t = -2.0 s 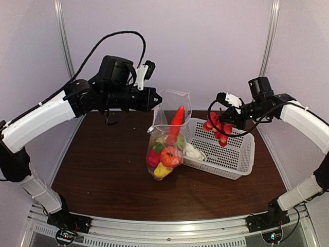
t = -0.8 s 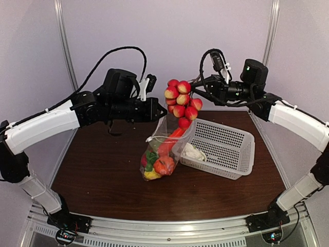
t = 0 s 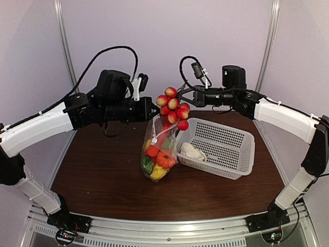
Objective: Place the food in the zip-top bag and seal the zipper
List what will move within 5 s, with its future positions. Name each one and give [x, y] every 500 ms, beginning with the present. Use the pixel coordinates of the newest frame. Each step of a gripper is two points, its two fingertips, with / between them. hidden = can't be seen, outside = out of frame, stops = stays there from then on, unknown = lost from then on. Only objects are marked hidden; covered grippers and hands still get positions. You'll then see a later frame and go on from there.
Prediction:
clear zip-top bag: [160, 146] [160, 147] [155, 149] [142, 152] [138, 146] [137, 146] [138, 149] [146, 150] [152, 149] [156, 152] [155, 154]
bunch of red lychees: [173, 108] [169, 98] [167, 108] [160, 119] [154, 136] [154, 145] [159, 146] [167, 147] [173, 142] [166, 140] [161, 143]
orange carrot: [158, 143] [159, 144] [154, 147] [141, 152] [136, 144] [135, 142] [136, 146] [142, 147] [147, 148] [150, 158] [149, 162]
small orange pumpkin: [166, 159] [167, 161] [162, 164] [150, 166] [142, 161] [138, 159] [140, 161] [150, 160] [155, 159] [162, 167] [161, 172]
yellow corn: [159, 172] [161, 176] [154, 177] [140, 180] [130, 170] [125, 164] [127, 166] [134, 165] [142, 167] [154, 181] [153, 186]
dark green leafy vegetable: [147, 164] [149, 169] [143, 170] [129, 171] [122, 157] [120, 153] [121, 156] [129, 155] [133, 159] [141, 175] [140, 179]
light green vegetable: [168, 145] [167, 148] [163, 150] [147, 155] [140, 150] [136, 150] [138, 152] [146, 152] [152, 151] [158, 159] [157, 163]
yellow lemon: [149, 146] [149, 151] [144, 151] [131, 154] [130, 145] [130, 140] [129, 144] [136, 145] [139, 147] [142, 157] [142, 160]
round red fruit: [153, 160] [154, 164] [148, 165] [134, 166] [128, 158] [126, 153] [128, 156] [135, 154] [135, 151] [146, 168] [146, 174]
robot's left gripper: [159, 111]/[159, 111] [158, 112]/[158, 112] [151, 114]/[151, 114] [151, 112]/[152, 111] [149, 110]/[150, 110] [159, 121]/[159, 121] [164, 129]/[164, 129] [172, 136]/[172, 136] [177, 130]/[177, 130] [154, 117]/[154, 117] [150, 122]/[150, 122]
robot's right gripper: [177, 96]/[177, 96] [176, 86]/[176, 86] [176, 97]/[176, 97] [163, 105]/[163, 105] [153, 125]/[153, 125] [154, 130]/[154, 130] [157, 131]/[158, 131] [168, 129]/[168, 130] [168, 121]/[172, 126] [168, 104]/[173, 112] [177, 107]/[181, 109]

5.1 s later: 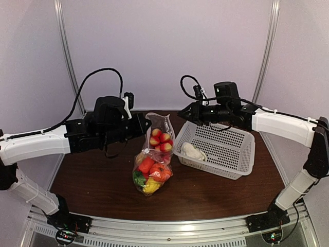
clear zip-top bag: [154, 154] [154, 155] [154, 155] [144, 113] [151, 128] [149, 134] [148, 136] [149, 137] [149, 137] [150, 139] [149, 141]
bunch of red lychees: [160, 144] [160, 144] [160, 144] [144, 115] [148, 138] [147, 145] [145, 148] [145, 148] [146, 149] stops
white cauliflower: [193, 153] [193, 153] [193, 153] [193, 153] [193, 153] [193, 153] [193, 153] [198, 145] [204, 129] [186, 112] [164, 116]
orange carrot: [148, 163] [148, 163] [148, 163] [148, 114] [161, 130] [156, 138] [153, 140] [153, 140] stops
small orange pumpkin: [160, 172] [160, 173] [160, 173] [139, 136] [146, 144] [137, 156] [135, 160] stops
yellow corn: [152, 186] [152, 186] [152, 186] [134, 145] [144, 149] [133, 162] [130, 165] stops
dark green leafy vegetable: [139, 179] [139, 179] [139, 179] [127, 135] [148, 138] [133, 151] [129, 155] stops
light green vegetable: [156, 163] [156, 164] [156, 164] [145, 129] [165, 137] [156, 145] [154, 148] [154, 148] stops
yellow lemon: [141, 160] [141, 161] [141, 161] [136, 126] [162, 135] [148, 145] [144, 148] stops
round red fruit: [145, 174] [145, 175] [145, 175] [133, 133] [154, 139] [141, 150] [137, 154] stops
robot's left gripper: [150, 122]/[150, 122] [149, 123]/[149, 123] [149, 124]/[149, 124] [129, 90]/[130, 90] [138, 112]/[139, 112] [140, 108]/[140, 108] [138, 112]/[139, 112] [138, 113]/[139, 113] [141, 112]/[141, 112] [146, 113]/[146, 113] [146, 112]/[147, 112]
robot's right gripper: [178, 114]/[182, 116] [170, 130]/[174, 131] [172, 137]/[172, 137] [165, 99]/[165, 99] [161, 115]/[161, 115] [185, 109]/[191, 108] [191, 145]/[198, 137] [189, 152]/[194, 147] [205, 127]/[207, 126] [199, 103]/[198, 101] [173, 112]/[172, 110]

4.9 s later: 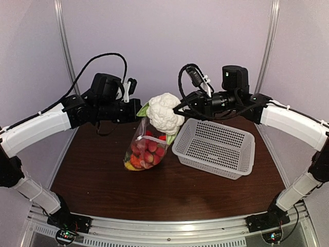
clear zip-top bag: [149, 141] [149, 140] [149, 141] [148, 141] [149, 141] [150, 140] [148, 140] [146, 140] [151, 137] [166, 132] [161, 119]
bunch of red lychees: [148, 150] [149, 149] [150, 150] [148, 150] [147, 153] [146, 157] [144, 157] [143, 157] [152, 151] [171, 141] [162, 130]
white cauliflower: [164, 114] [162, 127] [162, 125] [159, 129] [155, 132] [151, 135] [147, 135] [145, 135] [147, 128] [158, 128] [156, 113]
white plastic basket: [214, 148] [214, 148] [214, 148] [214, 148] [214, 148] [214, 148] [214, 148] [214, 148] [215, 148] [227, 146] [244, 144]
orange carrot: [155, 142] [155, 142] [155, 144] [155, 144] [158, 146] [160, 148] [158, 148] [157, 147] [161, 139] [173, 127] [168, 119]
small orange pumpkin: [137, 160] [138, 159] [141, 160] [138, 160] [135, 158] [133, 157] [131, 158] [130, 159] [144, 162] [169, 155] [160, 143]
yellow corn: [131, 166] [132, 165] [134, 167] [129, 165] [130, 161] [131, 157] [129, 159] [128, 160] [143, 168] [172, 161] [162, 151]
dark green leafy vegetable: [129, 155] [129, 155] [129, 157] [126, 155] [133, 152] [139, 150] [137, 151] [135, 151] [142, 157] [171, 149] [159, 139]
light green vegetable: [152, 150] [152, 150] [153, 152] [151, 153] [155, 152] [159, 151] [158, 152] [158, 151] [160, 151] [178, 136] [173, 128]
yellow lemon: [145, 150] [145, 149] [146, 151] [144, 151] [151, 149] [158, 147] [156, 148] [155, 148] [156, 155] [180, 146] [170, 139]
round red fruit: [138, 154] [138, 154] [138, 155] [136, 155] [143, 152] [149, 149] [147, 150] [146, 151] [150, 158] [175, 150] [165, 142]
robot's left gripper: [146, 112]/[147, 112] [145, 112]/[146, 112] [152, 116]/[152, 116] [154, 114]/[154, 114] [145, 111]/[145, 111] [145, 114]/[145, 114] [139, 115]/[140, 115] [138, 115]/[138, 115] [134, 109]/[134, 109] [151, 113]/[152, 113] [139, 92]/[139, 92]
robot's right gripper: [173, 110]/[173, 109] [167, 125]/[167, 123] [163, 118]/[165, 117] [158, 115]/[164, 119] [172, 98]/[178, 101] [175, 133]/[180, 130] [165, 141]/[170, 138] [159, 138]/[161, 137] [167, 117]/[167, 117] [164, 103]/[164, 103] [169, 88]/[169, 88]

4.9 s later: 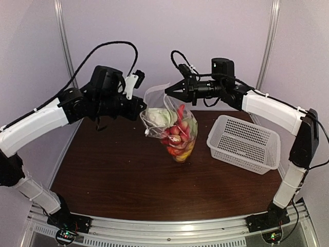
clear zip-top bag: [170, 122] [142, 111] [147, 108] [153, 117] [160, 141] [156, 138] [153, 138] [152, 144] [152, 149] [152, 149] [155, 148]
bunch of red lychees: [174, 134] [137, 121] [143, 120] [149, 130] [155, 154] [150, 154] [147, 155] [146, 156] [145, 157] [145, 157] [152, 157]
white cauliflower: [160, 118] [148, 102] [152, 99] [155, 110] [157, 137] [155, 134] [154, 134] [157, 139] [160, 143] [161, 143] [158, 136]
orange carrot: [180, 118] [142, 121] [147, 119] [157, 128] [170, 150] [163, 152] [157, 154] [154, 156] [152, 158] [152, 158] [161, 156]
small orange pumpkin: [175, 148] [127, 133] [132, 132] [147, 136] [167, 148] [148, 153] [136, 158] [136, 164] [136, 169] [137, 169] [142, 169]
yellow corn: [181, 155] [120, 141] [127, 140] [146, 143] [173, 151] [150, 158] [134, 164] [132, 170] [130, 175] [130, 175] [143, 178]
dark green leafy vegetable: [180, 144] [114, 130] [120, 129] [139, 134] [172, 146] [152, 149] [137, 154] [131, 159] [125, 163] [125, 163] [141, 166]
light green vegetable: [190, 128] [135, 129] [141, 128] [153, 137] [171, 159] [164, 159] [157, 160] [152, 163] [147, 165] [147, 165] [160, 166]
yellow lemon: [189, 144] [128, 129] [134, 128] [153, 136] [183, 155] [170, 154] [159, 155] [150, 159] [142, 162] [142, 162] [158, 166]
round red fruit: [185, 146] [122, 131] [128, 131] [146, 134] [175, 143] [160, 149] [149, 155] [141, 159] [135, 164] [135, 164] [150, 169]
robot's left gripper: [145, 107]/[146, 107] [146, 76]/[147, 76] [140, 94]/[140, 94] [155, 98]/[155, 98] [153, 112]/[153, 112] [156, 111]/[156, 111] [150, 114]/[151, 114] [155, 120]/[155, 120] stops
robot's right gripper: [166, 92]/[166, 92] [176, 85]/[176, 85] [176, 81]/[176, 81] [176, 89]/[177, 91] [192, 113]/[195, 103] [168, 166]/[160, 146] [158, 164]/[150, 147] [184, 157]/[178, 143] [180, 162]/[176, 153] [180, 160]/[177, 154] [174, 139]/[174, 139]

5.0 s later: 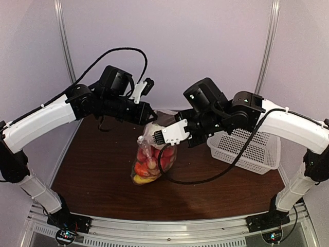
clear zip-top bag: [156, 148] [174, 154] [173, 157] [173, 159] [171, 157] [157, 148] [151, 147] stops
bunch of red lychees: [153, 157] [168, 161] [165, 161] [165, 162] [163, 161] [151, 155] [142, 154] stops
white cauliflower: [158, 135] [176, 139] [174, 137] [174, 139] [174, 139] [168, 138] [165, 142] stops
orange carrot: [162, 156] [185, 158] [182, 156] [182, 158] [180, 157] [164, 155] [155, 157] stops
small orange pumpkin: [143, 169] [159, 174] [156, 174] [156, 176] [154, 174] [135, 162] [124, 158] stops
yellow corn: [144, 179] [165, 187] [162, 187] [162, 188] [159, 187] [136, 176] [123, 172] stops
dark green leafy vegetable: [142, 167] [169, 179] [167, 179] [167, 181] [163, 179] [140, 169] [127, 165] stops
light green vegetable: [161, 166] [186, 174] [183, 174] [183, 175] [180, 175] [160, 171] [148, 172] stops
yellow lemon: [160, 167] [194, 179] [191, 179] [190, 181] [186, 179] [161, 171] [147, 169] stops
round red fruit: [152, 170] [180, 184] [178, 183] [177, 185] [174, 183] [150, 172] [137, 169] stops
robot's left gripper: [154, 117]/[157, 118] [108, 108]/[117, 111] [141, 136]/[151, 140] [151, 129]/[156, 131] [155, 128]/[155, 128] [146, 122]/[146, 122] [146, 122]/[146, 122] [147, 124]/[147, 124] [147, 123]/[147, 124] [146, 122]/[148, 123] [150, 120]/[150, 121]
robot's right gripper: [173, 134]/[173, 134] [171, 133]/[171, 133] [173, 126]/[173, 126] [172, 129]/[172, 129] [172, 128]/[172, 128] [178, 117]/[177, 104] [160, 110]/[159, 98] [148, 120]/[148, 112] [150, 122]/[150, 116] [150, 119]/[150, 117] [151, 119]/[152, 117]

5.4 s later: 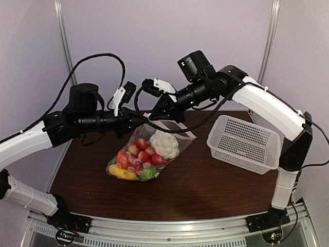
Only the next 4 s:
clear zip-top bag: [150, 148] [148, 148] [151, 147] [151, 147] [146, 149] [149, 147] [160, 135] [167, 142] [172, 172]
bunch of red lychees: [142, 155] [141, 155] [145, 154] [144, 155] [138, 156] [144, 153] [156, 140] [164, 146] [166, 175]
white cauliflower: [164, 144] [163, 140] [164, 138] [164, 139] [160, 143] [163, 136] [171, 122] [181, 140] [187, 179]
orange carrot: [154, 159] [156, 158] [160, 156] [159, 156] [154, 160] [158, 154] [168, 137] [169, 140] [171, 160]
small orange pumpkin: [124, 159] [125, 164] [129, 164] [128, 164] [122, 165] [129, 163] [146, 148] [154, 140] [154, 161]
yellow corn: [122, 173] [127, 178] [132, 178] [131, 177] [123, 179] [132, 176] [150, 156] [152, 136] [148, 150]
dark green leafy vegetable: [127, 166] [130, 170] [135, 170] [134, 170] [127, 171] [135, 169] [153, 150] [158, 131] [155, 144]
light green vegetable: [148, 173] [151, 173] [155, 171] [155, 172] [148, 175] [155, 170] [171, 150] [177, 142] [178, 156]
yellow lemon: [146, 170] [150, 171] [156, 172] [155, 172] [147, 172] [155, 169] [171, 149] [177, 131] [178, 141]
round red fruit: [137, 170] [140, 172] [145, 172] [144, 172] [137, 173] [145, 171] [162, 151] [168, 132] [168, 143]
robot's left gripper: [146, 119]/[146, 119] [136, 117]/[136, 117] [133, 117]/[133, 117] [132, 117]/[133, 117] [137, 118]/[137, 119] [139, 120]/[140, 120] [117, 107]/[130, 112] [99, 113]/[119, 118] [71, 105]/[95, 106]
robot's right gripper: [152, 118]/[152, 116] [163, 121]/[163, 119] [187, 122]/[187, 121] [191, 122]/[191, 121] [186, 123]/[186, 113] [168, 132]/[168, 128] [169, 89]/[169, 89] [193, 143]/[195, 128] [243, 102]/[261, 95]

